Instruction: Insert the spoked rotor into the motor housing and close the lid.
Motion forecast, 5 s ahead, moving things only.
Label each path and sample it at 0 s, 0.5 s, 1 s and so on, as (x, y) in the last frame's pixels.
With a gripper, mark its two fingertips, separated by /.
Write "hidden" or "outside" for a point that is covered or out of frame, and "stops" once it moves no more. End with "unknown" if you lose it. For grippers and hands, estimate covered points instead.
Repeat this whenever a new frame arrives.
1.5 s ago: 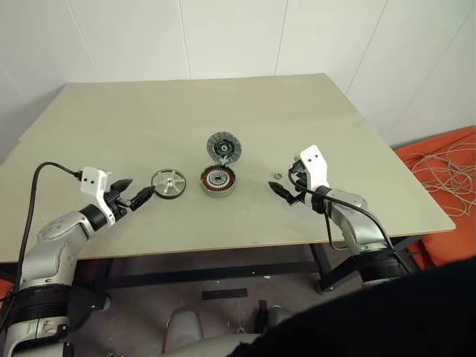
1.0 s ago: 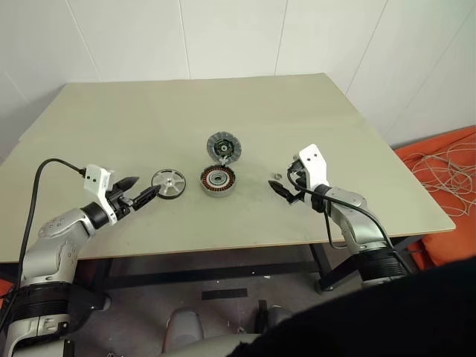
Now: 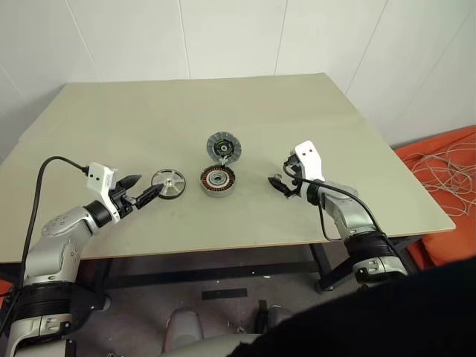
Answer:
small metal ring: (277, 176) (278, 176) (279, 176) (263, 175) (236, 175) (219, 176) (218, 176) (218, 176) (220, 178) hidden hidden
right gripper: (268, 178)/(286, 165) (270, 178)/(284, 169) (272, 178)/(281, 173) (257, 177)/(264, 172) (231, 176)/(238, 172) (215, 177)/(221, 173) (214, 176)/(220, 173) (213, 176)/(219, 173) (204, 181)/(222, 164) (205, 178)/(222, 159) (210, 176)/(224, 161)

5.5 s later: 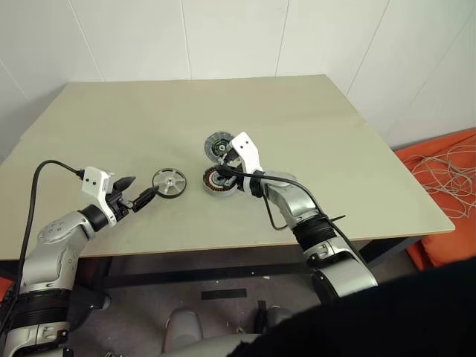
left gripper: (136, 177)/(159, 186) (135, 177)/(158, 186) (135, 177)/(158, 186) (136, 176)/(159, 185) (135, 177)/(158, 186) (135, 179)/(157, 187) (143, 183)/(160, 188) (157, 186)/(166, 186) (170, 184)/(172, 186) (173, 182)/(173, 186) (177, 180)/(176, 185)
right gripper: (215, 168)/(221, 164) (217, 176)/(222, 171) (213, 176)/(219, 172) (213, 169)/(219, 165) (220, 162)/(225, 159) (228, 155)/(234, 152) (237, 158)/(243, 155) (241, 158)/(247, 155) (245, 162)/(250, 159) (248, 172)/(253, 169) (250, 179)/(255, 177)

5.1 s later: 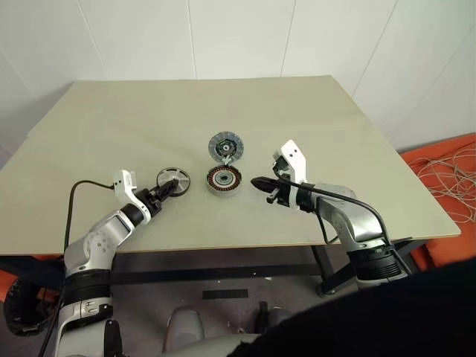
spoked rotor: (173, 181) (175, 180) (189, 175) (202, 162) (217, 161) (229, 171) (227, 172) (227, 176) stops
left gripper: (178, 180)/(176, 184) (178, 181)/(176, 185) (190, 177)/(188, 181) (202, 163)/(200, 168) (216, 161)/(215, 166) (227, 172)/(225, 176) (226, 171)/(226, 176) (227, 161)/(227, 170) (208, 166)/(206, 176) (207, 162)/(206, 166) (210, 163)/(208, 167)
right gripper: (251, 181)/(255, 178) (251, 179)/(256, 177) (253, 178)/(257, 176) (253, 176)/(258, 175) (254, 176)/(258, 175) (254, 176)/(259, 175) (254, 177)/(259, 175) (254, 177)/(259, 175) (254, 176)/(258, 174) (252, 176)/(257, 173) (230, 169)/(234, 166)

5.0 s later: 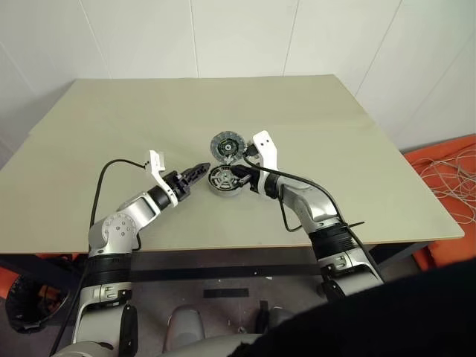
left gripper: (210, 163)/(208, 167) (202, 177)/(209, 180) (199, 177)/(208, 180) (200, 178)/(209, 182) (201, 180)/(210, 182) (201, 179)/(209, 182) (200, 181)/(209, 183) (198, 184)/(208, 186) (198, 186)/(207, 187) (198, 185)/(208, 187) (202, 185)/(212, 188)
right gripper: (230, 169)/(234, 166) (222, 174)/(226, 171) (221, 174)/(226, 171) (222, 173)/(226, 170) (231, 166)/(237, 160) (243, 175)/(257, 152) (240, 188)/(243, 159) (239, 202)/(237, 171) (240, 206)/(236, 177) (234, 198)/(232, 175) (229, 189)/(228, 178)

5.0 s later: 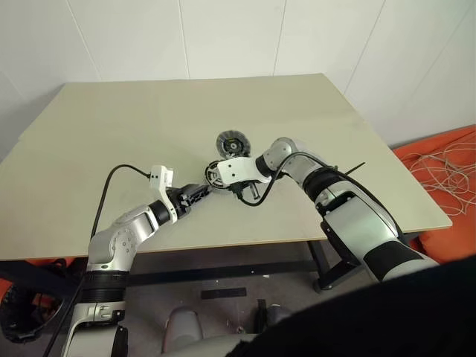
grey round lid: (234, 147) (237, 150) (241, 156) (236, 157) stops
right gripper: (229, 189)/(228, 178) (228, 189)/(227, 181) (228, 191)/(228, 181) (238, 190)/(236, 176) (226, 202)/(225, 178) (218, 209)/(217, 178) (222, 208)/(221, 179) (221, 206)/(221, 183) (216, 208)/(216, 185) (216, 199)/(216, 188) (213, 194)/(214, 187)

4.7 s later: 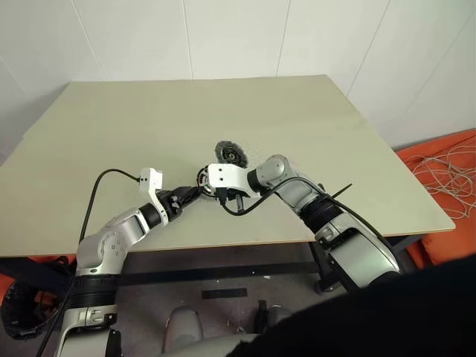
spoked rotor: (213, 180) (215, 178) (218, 176) (220, 174) (221, 174) (221, 174) (220, 174) (220, 174) hidden hidden hidden
grey round lid: (231, 156) (238, 156) (241, 159) (245, 161) (246, 161) (245, 161) (241, 162) (229, 165) (222, 173) stops
left gripper: (195, 187)/(204, 189) (195, 187)/(204, 188) (194, 188)/(203, 190) (193, 190)/(202, 191) (194, 186)/(204, 187) (183, 175)/(192, 176) (175, 166)/(183, 167) (175, 165)/(183, 166) (175, 164)/(183, 165) (176, 164)/(184, 165) (179, 165)/(188, 166)
right gripper: (216, 197)/(216, 188) (210, 193)/(213, 186) (206, 192)/(210, 185) (201, 190)/(208, 184) (186, 147)/(198, 136) (234, 138)/(241, 137) (259, 148)/(263, 154) (238, 162)/(244, 168) (224, 174)/(231, 180) (224, 175)/(231, 181) (221, 168)/(228, 169)

